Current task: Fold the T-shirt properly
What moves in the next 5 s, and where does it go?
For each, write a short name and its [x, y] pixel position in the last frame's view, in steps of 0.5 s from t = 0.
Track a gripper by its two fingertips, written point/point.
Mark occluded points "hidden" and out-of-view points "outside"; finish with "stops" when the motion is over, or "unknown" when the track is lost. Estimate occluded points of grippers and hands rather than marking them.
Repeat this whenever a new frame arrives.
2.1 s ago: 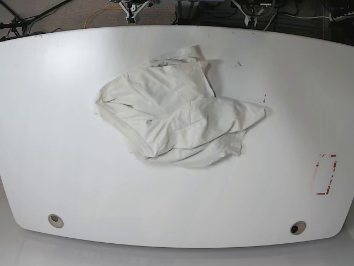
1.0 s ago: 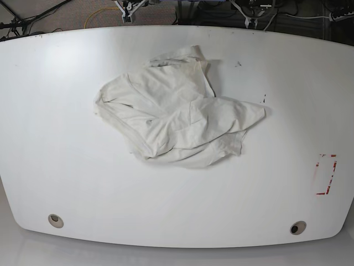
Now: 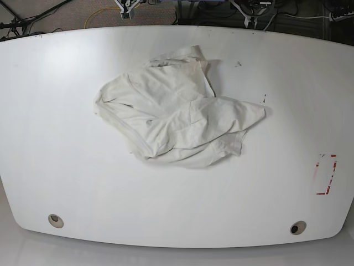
robot's left gripper: [248, 11]/[236, 10] [252, 12]/[240, 11] [251, 5]/[239, 4] [252, 5]/[239, 3] outside outside outside outside outside [263, 4]/[248, 0] [269, 5]/[252, 1]
robot's right gripper: [143, 2]/[140, 2] [144, 1]/[141, 0] outside outside outside outside outside outside outside outside outside

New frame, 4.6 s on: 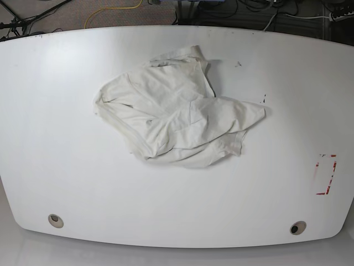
robot's left gripper: [264, 5]/[248, 1] [273, 6]/[256, 2] [293, 26]/[277, 22] [305, 47]/[289, 44] [302, 48]/[285, 45] [306, 56]/[288, 53] [305, 69]/[288, 67] [305, 80]/[287, 78] [304, 89]/[286, 87] [304, 89]/[287, 87] [305, 96]/[288, 94]
robot's right gripper: outside outside outside [116, 10]/[112, 11] [120, 21]/[115, 22] [122, 30]/[118, 31] [120, 51]/[115, 52] [116, 87]/[111, 88] [121, 98]/[118, 99] [165, 89]/[144, 99] [163, 117]/[139, 128]

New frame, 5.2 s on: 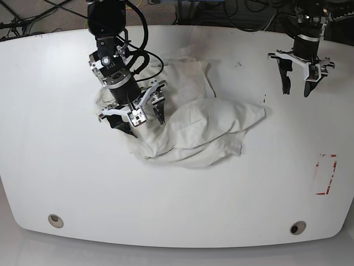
robot's left gripper: [305, 98]/[288, 97] [307, 108]/[288, 106] [310, 106]/[291, 104] [317, 108]/[298, 107] [319, 109]/[299, 108] [318, 108]/[299, 107] [318, 109]/[299, 108] [318, 109]/[299, 108] [315, 113]/[296, 112] [316, 111]/[297, 110] [308, 102]/[289, 102]
robot's right gripper: [160, 125]/[138, 136] [159, 126]/[139, 137] [158, 133]/[138, 144] [154, 135]/[135, 146] [155, 133]/[136, 143] [158, 132]/[141, 142] [153, 135]/[150, 137] [151, 135]/[150, 135] [159, 133]/[158, 134] [154, 134]/[153, 135] [148, 137]/[147, 137]

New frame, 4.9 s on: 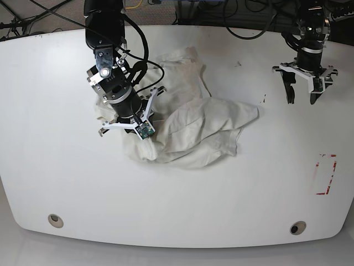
white printed T-shirt: [172, 114] [169, 114] [168, 115] [167, 116] [166, 116] [166, 116] [166, 115] [166, 115] [165, 115] [163, 115] [161, 115]
robot's left gripper: [312, 106]/[293, 106] [302, 107]/[282, 105] [305, 117]/[286, 116] [283, 115]/[257, 106] [252, 111]/[232, 101] [245, 113]/[221, 100] [236, 120]/[212, 109] [226, 118]/[204, 108] [222, 117]/[200, 106] [218, 117]/[205, 111] [215, 115]/[214, 114]
robot's right gripper: [150, 137]/[149, 138] [142, 144]/[141, 145] [141, 163]/[140, 163] [140, 169]/[139, 170] [139, 167]/[139, 168] [140, 168]/[139, 169] [141, 167]/[140, 168] [140, 166]/[140, 167] [141, 166]/[140, 166] [134, 167]/[133, 168] [124, 169]/[123, 169]

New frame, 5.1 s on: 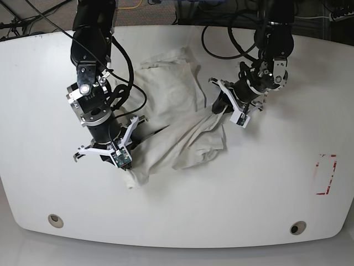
white printed T-shirt: [161, 115] [161, 117] [161, 120] [164, 130] [173, 157] [181, 179] [188, 199] [193, 217] [198, 228] [201, 229] [200, 227]
robot's left gripper: [217, 116]/[216, 116] [236, 130]/[234, 129] [244, 130]/[243, 129] [256, 136]/[255, 136] [279, 172]/[278, 171] [298, 205]/[296, 205] [315, 233]/[313, 232] [349, 251]/[348, 250] outside outside outside
robot's right gripper: [125, 169]/[124, 169] [126, 173]/[125, 174] [123, 179]/[122, 179] [120, 201]/[119, 201] [118, 232]/[117, 232] [114, 265]/[113, 265] outside outside outside outside outside

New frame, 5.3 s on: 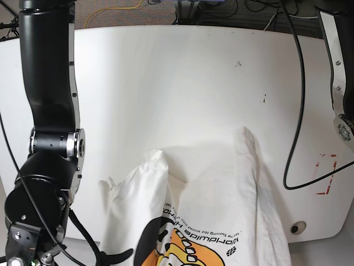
white printed T-shirt: [199, 228] [186, 229] [188, 223] [187, 213] [190, 201] [182, 215] [163, 214] [137, 199] [118, 191] [116, 198] [118, 201]
robot's left gripper: outside outside outside outside [304, 234]/[304, 234] outside outside outside outside outside outside
robot's right gripper: outside outside outside outside [101, 243]/[101, 243] outside outside outside outside outside [68, 245]/[67, 246]

